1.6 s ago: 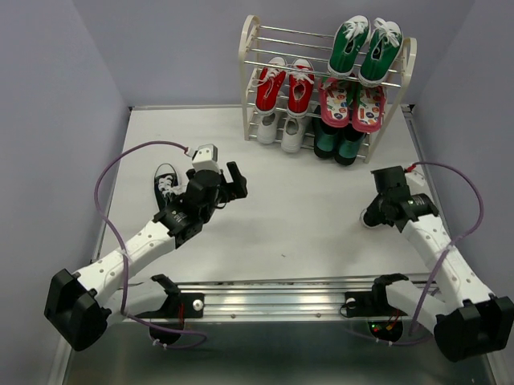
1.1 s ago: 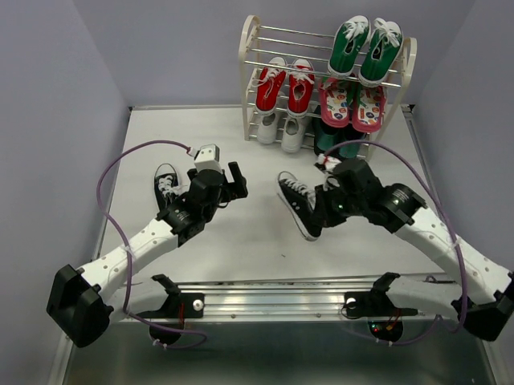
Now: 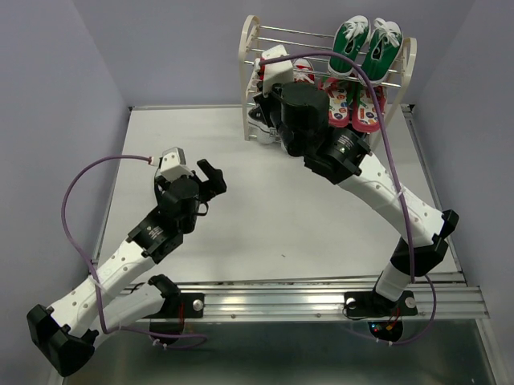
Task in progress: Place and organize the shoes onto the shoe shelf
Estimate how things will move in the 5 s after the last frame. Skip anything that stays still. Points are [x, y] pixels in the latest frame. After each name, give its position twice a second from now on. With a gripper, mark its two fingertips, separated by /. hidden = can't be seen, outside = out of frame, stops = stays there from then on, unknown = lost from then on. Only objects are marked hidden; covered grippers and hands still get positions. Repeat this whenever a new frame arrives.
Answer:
black sneaker with white laces: [268, 115] [296, 76] [324, 36] [323, 22] [301, 32] [293, 43] [300, 51] [306, 55] stops
robot's left gripper: [193, 180]/[220, 171] [190, 178]/[217, 167] [191, 175]/[218, 166] [194, 172]/[222, 163] [197, 170]/[224, 162] [193, 173]/[220, 164] [193, 178]/[219, 168] [193, 180]/[219, 170] [194, 184]/[220, 175] [184, 195]/[209, 181] [161, 223]/[182, 204]
robot's right gripper: [269, 90]/[271, 89] [265, 10]/[267, 9] outside outside [293, 8]/[295, 7] [288, 22]/[289, 21] [309, 34]/[310, 34] [317, 39]/[319, 39] [280, 50]/[307, 43] [280, 46]/[319, 36] [276, 131]/[307, 123]

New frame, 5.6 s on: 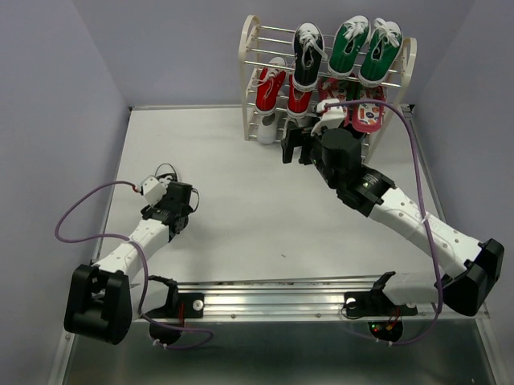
black sneaker with white laces: [168, 194] [167, 195] [201, 113] [244, 74] [270, 51] [270, 48] [273, 55] [275, 55] [276, 56] [276, 48] [274, 48]
robot's left gripper: [164, 222]/[179, 209] [175, 212]/[176, 212] [189, 127]/[189, 127] [253, 62]/[254, 62] [257, 33]/[258, 33] [255, 22]/[256, 22] [259, 54]/[260, 54] [267, 60]/[268, 60] [274, 30]/[275, 30] [259, 60]/[273, 59] [249, 55]/[280, 54]
robot's right gripper: [282, 139]/[313, 134] [285, 138]/[317, 134] [321, 154]/[353, 154] [338, 154]/[371, 158] [338, 155]/[371, 159] [337, 156]/[371, 160] [344, 155]/[378, 160] [345, 157]/[379, 163] [349, 157]/[383, 163] stops

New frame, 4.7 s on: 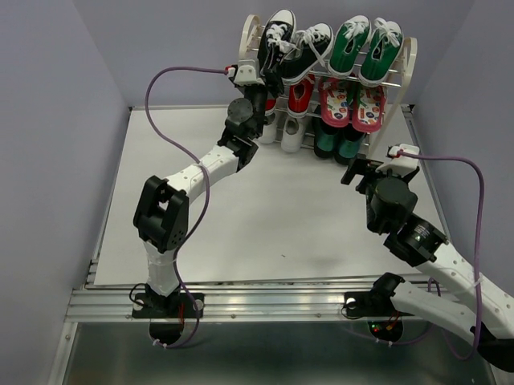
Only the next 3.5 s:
robot's left gripper: [256, 64]/[277, 63] [250, 50]/[282, 50] [236, 56]/[269, 67] [253, 66]/[279, 80] [267, 64]/[267, 65] [264, 60]/[266, 61] [260, 51]/[277, 55] [239, 43]/[272, 49]
robot's right gripper: [352, 157]/[386, 164] [350, 158]/[383, 165] [348, 164]/[381, 170] [349, 164]/[382, 170] [352, 163]/[385, 170] [353, 162]/[386, 169] [354, 162]/[387, 170] [358, 164]/[390, 174]

